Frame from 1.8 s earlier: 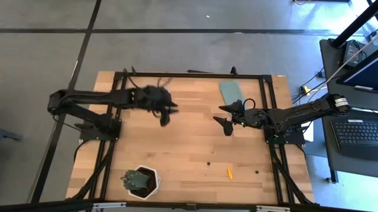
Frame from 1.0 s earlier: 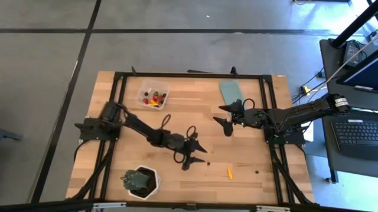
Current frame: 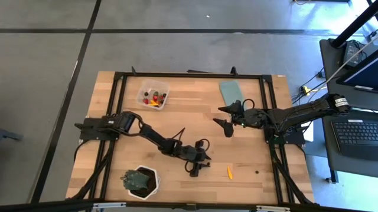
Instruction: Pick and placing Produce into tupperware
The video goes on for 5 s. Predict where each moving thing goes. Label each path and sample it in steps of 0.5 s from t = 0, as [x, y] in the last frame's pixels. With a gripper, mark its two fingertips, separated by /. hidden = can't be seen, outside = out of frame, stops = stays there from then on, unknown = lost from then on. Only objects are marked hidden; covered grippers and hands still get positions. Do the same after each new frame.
dark berry: [209, 164] [208, 160] [207, 157] hidden hidden hidden hidden hidden [151, 92] stops
robot's left gripper: [211, 159]/[210, 166] [210, 161]/[210, 162] [209, 155]/[209, 157] [186, 113]/[186, 115] [146, 86]/[147, 87] [147, 95]/[148, 96] [147, 95]/[150, 97] [152, 92]/[156, 95] [174, 108]/[173, 114] [182, 117]/[181, 126] [182, 113]/[182, 122]
robot's right gripper: [213, 119]/[218, 109] [214, 119]/[218, 109] [214, 119]/[218, 110] [214, 119]/[219, 110] [215, 111]/[222, 103] [215, 108]/[222, 101] [215, 108]/[222, 101] [214, 111]/[219, 102] [215, 109]/[219, 99] [216, 106]/[222, 95] [224, 143]/[234, 137]

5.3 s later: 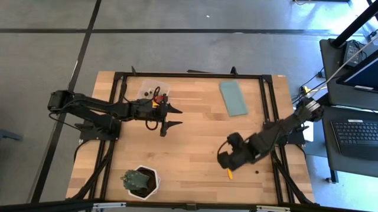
yellow pepper slice: [230, 173] hidden hidden hidden hidden hidden hidden hidden hidden [198, 111] [186, 107]
robot's left gripper: [183, 113]/[182, 122] [182, 114]/[182, 123] [182, 114]/[182, 123] [182, 114]/[182, 123] [182, 114]/[182, 123] [182, 114]/[182, 123] [182, 114]/[182, 123] [182, 113]/[182, 122] [183, 105]/[183, 114] [180, 106]/[179, 115] [180, 105]/[179, 114]
robot's right gripper: [226, 159]/[238, 155] [224, 175]/[237, 171] [224, 179]/[236, 175] [224, 180]/[236, 176] [227, 180]/[235, 177] [228, 178]/[232, 177] [230, 177]/[230, 177] [217, 168]/[217, 168] [212, 129]/[212, 129] [197, 115]/[197, 115] [187, 109]/[187, 109]

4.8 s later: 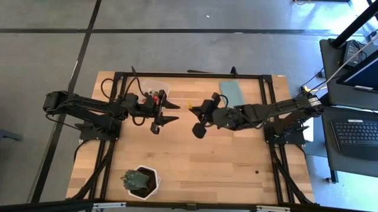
yellow pepper slice: [190, 106] [180, 110] [178, 108] [178, 107] [178, 107] [178, 104] hidden hidden hidden hidden hidden
robot's left gripper: [180, 108]/[179, 117] [180, 103]/[179, 112] [180, 103]/[179, 111] [180, 106]/[179, 108] [180, 107]/[180, 107] [179, 100]/[179, 100] [161, 93]/[161, 94] [154, 97]/[154, 97] [156, 96]/[157, 98] [159, 99]/[161, 103] [183, 105]/[184, 110]
robot's right gripper: [190, 109]/[190, 109] [182, 112]/[182, 112] [179, 111]/[179, 111] [179, 111]/[179, 111] [179, 111]/[179, 110] [181, 117]/[186, 110] [187, 117]/[195, 109] [187, 117]/[195, 109] [187, 117]/[195, 109] [193, 127]/[200, 120] [233, 153]/[242, 145]

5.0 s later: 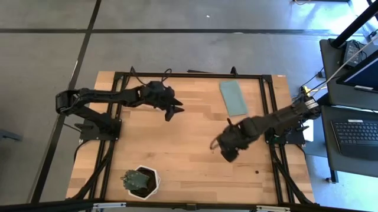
robot's left gripper: [183, 105]/[184, 110] [186, 109]/[187, 114] [188, 107]/[189, 112] [190, 109]/[190, 114] [190, 111]/[191, 116] stops
robot's right gripper: [233, 153]/[242, 145] [249, 161]/[258, 156] [254, 170]/[262, 166] [254, 170]/[263, 165] [254, 175]/[261, 169] [254, 176]/[262, 170] [255, 176]/[261, 171] stops

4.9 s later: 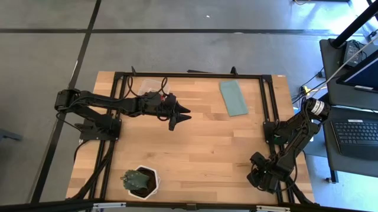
dark berry: hidden hidden hidden hidden hidden hidden [206, 120] [193, 113] [170, 102] [158, 98] hidden
robot's left gripper: [191, 112]/[191, 117] [191, 112]/[191, 117] [191, 112]/[191, 117] [191, 112]/[191, 117] [191, 112]/[191, 117] [191, 114]/[191, 119] [190, 115]/[190, 121] [188, 111]/[187, 119] [168, 96]/[169, 104] [150, 87]/[153, 94] [150, 88]/[153, 95]
robot's right gripper: [258, 175]/[262, 172] [257, 174]/[261, 171] [257, 174]/[261, 171] [258, 174]/[260, 172] [258, 173]/[259, 172] [231, 158]/[232, 157] [206, 120]/[206, 119] [193, 113]/[193, 112] [171, 102]/[171, 101] [157, 94]/[158, 94] [157, 100]/[158, 99]

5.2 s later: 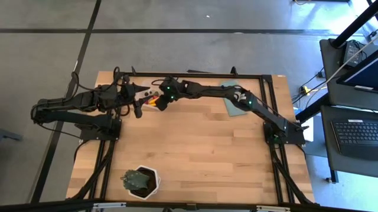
robot's left gripper: [150, 88]/[153, 95] [150, 88]/[153, 95] [150, 88]/[153, 95] [141, 83]/[144, 90] [134, 81]/[137, 87] [135, 82]/[139, 88] [128, 84]/[132, 89] [135, 90]/[139, 95] [139, 92]/[143, 97] [141, 95]/[145, 99] [141, 95]/[145, 100]
robot's right gripper: [158, 100]/[159, 100] [157, 101]/[160, 99] [154, 97]/[157, 93] [177, 81]/[180, 75] [207, 87]/[210, 79] [233, 93]/[235, 86] [241, 100]/[242, 93] [241, 101]/[243, 95] [240, 102]/[242, 96] [237, 106]/[239, 100] [237, 106]/[239, 100]

